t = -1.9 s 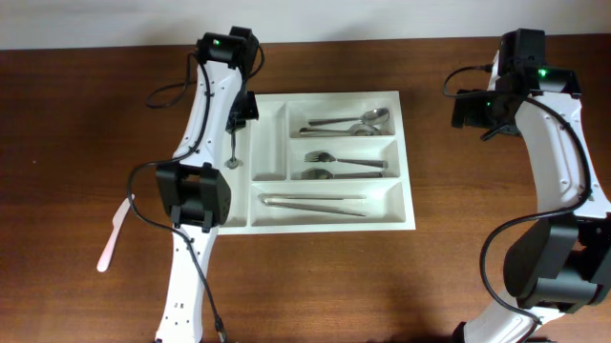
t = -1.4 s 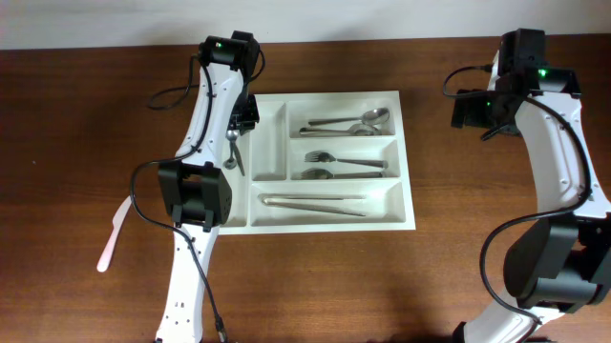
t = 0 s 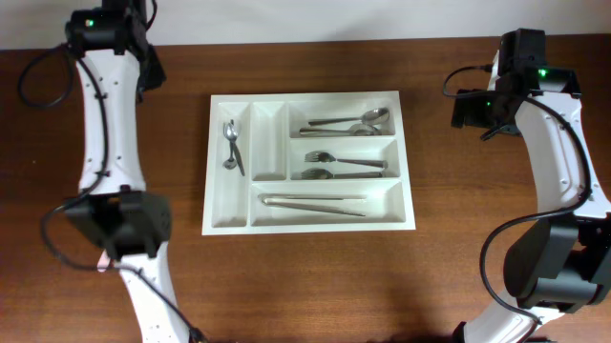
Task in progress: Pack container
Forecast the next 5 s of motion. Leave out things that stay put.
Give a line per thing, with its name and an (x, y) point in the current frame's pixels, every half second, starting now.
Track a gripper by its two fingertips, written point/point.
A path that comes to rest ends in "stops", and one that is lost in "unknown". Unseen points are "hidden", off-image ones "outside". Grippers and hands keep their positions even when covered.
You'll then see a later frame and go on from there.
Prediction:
robot's left gripper: (123, 90)/(144, 83) (114, 178)/(134, 172) (127, 194)/(160, 188) (90, 239)/(136, 220) (79, 258)/(126, 240) (81, 254)/(127, 237) (80, 245)/(126, 228) (96, 256)/(139, 238) (104, 236)/(144, 218) (127, 227)/(164, 210) (116, 233)/(156, 217)

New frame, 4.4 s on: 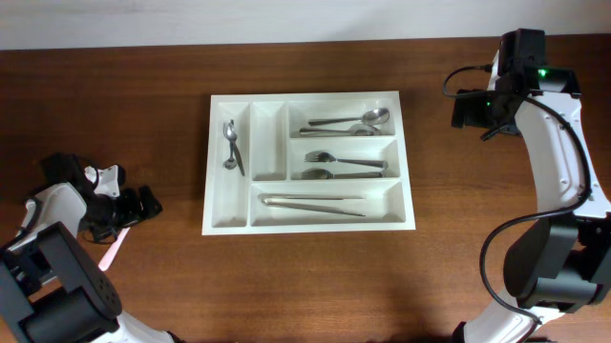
pink plastic knife: (125, 234) (125, 234) (125, 234) (125, 234) (125, 234) (125, 234) (128, 231) (131, 226) (122, 206) (140, 150) (211, 97)
robot's left gripper: (125, 227)/(162, 210) (125, 230)/(163, 213) (94, 242)/(139, 230) (99, 255)/(136, 248) (102, 241)/(137, 234) (121, 237)/(135, 234) (128, 234)/(132, 233) (133, 226)/(136, 225) (125, 212)/(128, 211) (117, 158)/(121, 157) (219, 85)/(222, 85)

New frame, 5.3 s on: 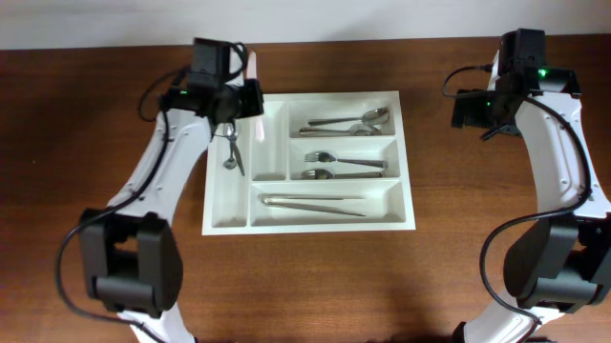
pink plastic knife: (256, 96) (262, 120) (267, 144) (268, 149) stops
robot's left gripper: (253, 96)/(256, 95) (260, 127)/(263, 126) (253, 134)/(269, 130) (238, 127)/(277, 117) (152, 89)/(203, 80) (137, 147)/(193, 138) (96, 120)/(163, 108) (84, 149)/(148, 134) (127, 207)/(183, 200) (149, 222)/(200, 218) (148, 221)/(200, 219)

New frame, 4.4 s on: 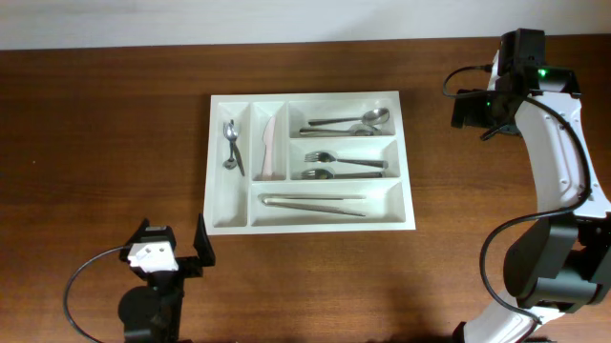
robot's right gripper: (459, 118)/(508, 124) (459, 118)/(508, 124) (459, 118)/(508, 124) (461, 113)/(511, 120) (445, 101)/(513, 96) (457, 159)/(522, 157) (438, 196)/(494, 193) (427, 209)/(478, 207) (430, 210)/(481, 208) (426, 212)/(476, 210) (421, 219)/(468, 216)

